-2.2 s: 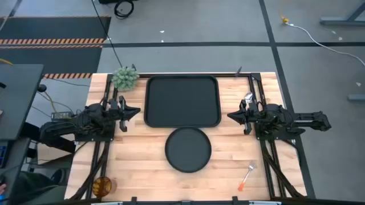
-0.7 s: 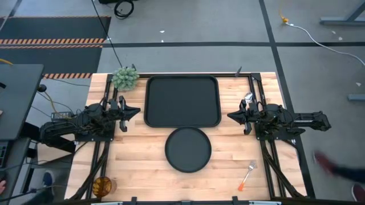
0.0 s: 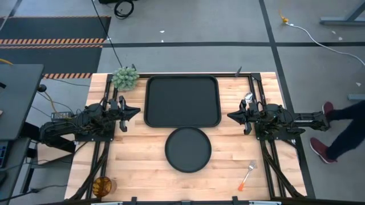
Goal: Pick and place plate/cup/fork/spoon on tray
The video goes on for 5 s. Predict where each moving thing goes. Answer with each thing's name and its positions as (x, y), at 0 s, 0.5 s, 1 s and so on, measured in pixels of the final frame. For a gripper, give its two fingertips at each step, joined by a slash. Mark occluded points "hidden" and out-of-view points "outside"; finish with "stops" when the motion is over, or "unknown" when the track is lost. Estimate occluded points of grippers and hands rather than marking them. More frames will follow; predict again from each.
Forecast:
robot's left gripper: (141, 109)/(141, 110) (141, 109)/(141, 110) (141, 109)/(141, 110) (141, 109)/(141, 110) (140, 108)/(140, 108) (141, 119)/(141, 120) (145, 133)/(144, 134) (152, 145)/(152, 146) (170, 162)/(169, 163) (184, 166)/(183, 176) (191, 164)/(191, 174)

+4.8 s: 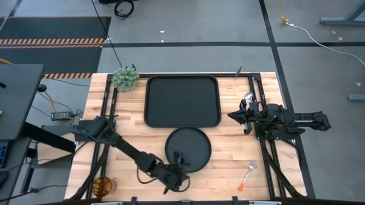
round black plate: (188, 150) (188, 150) (186, 147) (184, 139) (182, 115) (180, 103) stops
robot's left gripper: (191, 165)/(189, 176) (190, 166)/(189, 175) (189, 170)/(189, 170) (190, 155)/(190, 155) (194, 122)/(194, 123) (192, 118)/(192, 118) (196, 111)/(198, 114) (195, 132)/(195, 135) (168, 119)/(169, 121) (165, 122)/(166, 124) (183, 131)/(184, 133)

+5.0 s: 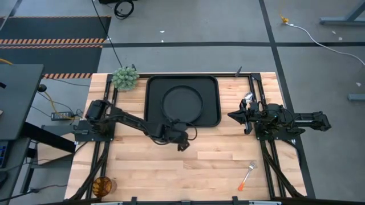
round black plate: (182, 105) (182, 105) (182, 102) (181, 97) stops
robot's left gripper: (183, 131)/(184, 133) (184, 128)/(185, 129) (185, 123)/(185, 123) (186, 119)/(187, 119) (188, 125)/(188, 125) (184, 104)/(184, 104) (204, 102)/(204, 102) (206, 99)/(206, 99) (209, 97)/(210, 97) (210, 89)/(210, 89) (208, 83)/(208, 84)
robot's right gripper: (228, 115)/(228, 114) (228, 115)/(228, 114) (228, 115)/(228, 114) (228, 115)/(228, 114) (228, 115)/(228, 114) (228, 115)/(228, 114) (228, 115)/(228, 114) (228, 115)/(228, 114) (230, 113)/(230, 112) (229, 105)/(229, 105) (236, 103)/(236, 103)

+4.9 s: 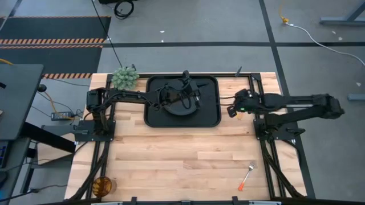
spoon with orange handle: (245, 106) (245, 106) (245, 106) (245, 106) (243, 105) (239, 100) (223, 95) (209, 96) (208, 97) (201, 95) (199, 96)
robot's left gripper: (208, 84)/(208, 84) (207, 88)/(207, 88) (199, 92)/(199, 92) (197, 82)/(197, 83) (198, 75)/(198, 75) (197, 72)/(197, 72) (192, 73)/(192, 73) (183, 79)/(183, 80) (173, 82)/(173, 82) (164, 80)/(164, 80) (165, 80)/(165, 80)
robot's right gripper: (234, 103)/(234, 103) (244, 107)/(247, 106) (240, 108)/(250, 107) (237, 112)/(246, 113) (238, 111)/(243, 112) (238, 109)/(240, 110) (218, 93)/(221, 93) (210, 105)/(213, 104) (208, 104)/(211, 103) (200, 102)/(202, 102) (199, 104)/(201, 103)

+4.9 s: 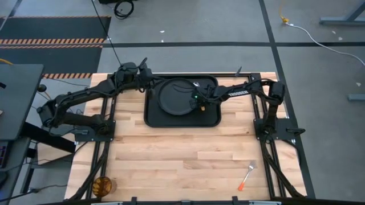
fork with red-orange handle: (247, 176) (247, 176) (247, 176) (247, 176) (247, 176) hidden hidden (247, 176) (243, 173) (239, 169) (220, 145)
robot's left gripper: (165, 80)/(165, 80) (164, 79)/(165, 79) (165, 78)/(165, 79) (165, 79)/(165, 79) (168, 84)/(168, 84) (171, 88)/(171, 89) (175, 90)/(175, 90) (176, 89)/(176, 89) (176, 88)/(176, 88) (176, 89)/(176, 89) (177, 101)/(177, 101)
robot's right gripper: (199, 103)/(201, 103) (197, 107)/(202, 106) (213, 120)/(220, 118) (234, 155)/(242, 153) (247, 183)/(257, 182) (244, 184)/(253, 183) (243, 181)/(251, 180) (242, 180)/(247, 179) (242, 179)/(244, 178) (238, 173)/(239, 173) (218, 151)/(219, 150)

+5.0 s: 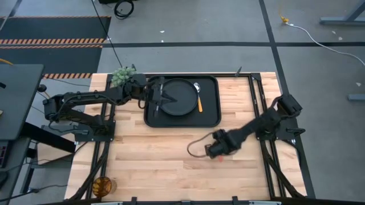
fork with red-orange handle: (220, 145) (208, 128) (208, 106) (207, 101) (205, 99) (204, 100) (204, 100) (204, 100) (204, 100) (204, 100) (205, 105)
robot's left gripper: (177, 101)/(177, 101) (177, 98)/(177, 98) (177, 97)/(177, 97) (177, 92)/(177, 92) (171, 79)/(171, 79) (161, 68)/(161, 68) (162, 74)/(162, 74) stops
robot's right gripper: (218, 151)/(219, 150) (208, 133)/(209, 133) (210, 110)/(211, 110) (207, 105)/(208, 105) (205, 103)/(206, 103) (206, 107)/(209, 105) (181, 119)/(183, 116) (183, 124)/(184, 118) (180, 133)/(181, 127) (183, 131)/(184, 125) (182, 134)/(183, 129)

